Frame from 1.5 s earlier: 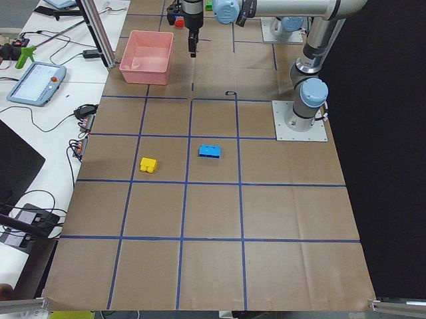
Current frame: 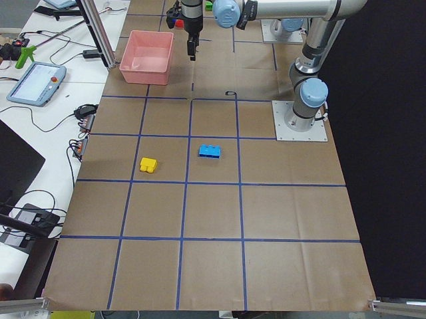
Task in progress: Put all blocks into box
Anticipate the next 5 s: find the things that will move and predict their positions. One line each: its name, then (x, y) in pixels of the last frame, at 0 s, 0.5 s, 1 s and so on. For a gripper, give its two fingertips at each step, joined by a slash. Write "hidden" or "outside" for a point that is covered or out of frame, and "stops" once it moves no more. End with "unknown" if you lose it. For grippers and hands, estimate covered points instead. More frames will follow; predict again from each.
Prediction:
robot's left gripper: (193, 61)/(196, 47) (197, 93)/(202, 77) (215, 125)/(218, 107) (214, 138)/(216, 120) (211, 148)/(213, 131) (208, 154)/(210, 138) (206, 158)/(208, 142) (205, 161)/(207, 145) (204, 159)/(205, 145) (203, 155)/(204, 150) (199, 152)/(199, 150)
robot's right gripper: outside outside outside outside outside outside (207, 2)/outside (209, 6)/outside (211, 8)/(210, 1) stops

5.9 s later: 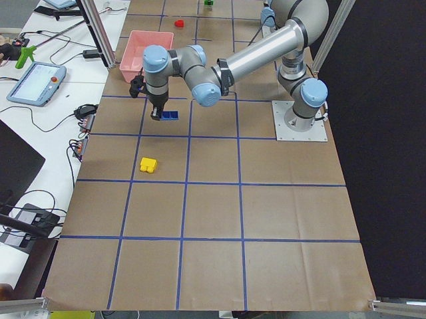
blue block: (168, 116) (149, 76) (145, 65) (147, 70) hidden hidden hidden hidden hidden hidden hidden
green block: (208, 2) hidden hidden hidden hidden hidden hidden hidden hidden hidden (147, 63)
robot's left gripper: (160, 118)/(161, 116) (140, 83)/(140, 80) (136, 53)/(136, 51) (140, 57)/(140, 55) (140, 59)/(140, 46) (136, 63)/(137, 48) (135, 87)/(137, 71) (133, 110)/(137, 93) (130, 148)/(138, 131) (133, 166)/(141, 149) (138, 171)/(146, 154)
robot's right gripper: (209, 5)/(209, 0) outside outside outside (160, 6)/(159, 2) (149, 23)/(149, 20) (147, 26)/(148, 21) (149, 27)/(150, 22) (162, 12)/(162, 4) (175, 17)/(175, 9) (179, 24)/(179, 17)

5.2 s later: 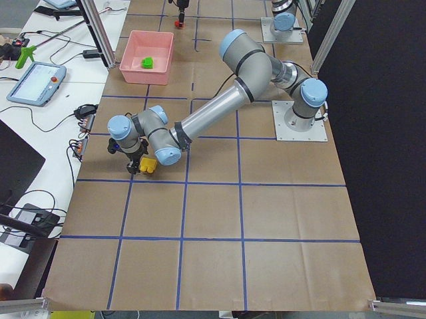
yellow block: (148, 165) (149, 165) (149, 164) (143, 158) (140, 131) (141, 96) (142, 60) (144, 51) (146, 52) (149, 60) (152, 67)
red block: (179, 23) (179, 23) (175, 18) (164, 9) (161, 14) (163, 30) (166, 46) stops
robot's left gripper: (139, 171)/(146, 155) (145, 172)/(151, 156) (146, 170)/(150, 159) (141, 167)/(146, 156) (130, 141)/(136, 131) (131, 102)/(135, 92) (138, 67)/(139, 58) (141, 54)/(141, 46) (145, 54)/(145, 46) (145, 51)/(145, 39) (150, 55)/(152, 42)
robot's right gripper: (180, 27)/(180, 19) (181, 28)/(181, 22) (179, 25)/(179, 22) (166, 9)/(165, 6) (158, 16)/(157, 14) (153, 29)/(153, 28) (148, 28)/(147, 23) (151, 26)/(150, 20) (172, 20)/(173, 13) (197, 8)/(198, 2) outside

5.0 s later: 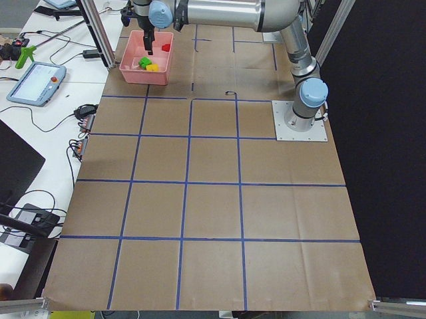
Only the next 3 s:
robot's left gripper: (152, 55)/(154, 42) (183, 56)/(184, 42) (194, 56)/(195, 42) (195, 55)/(196, 42) (194, 58)/(195, 44) stops

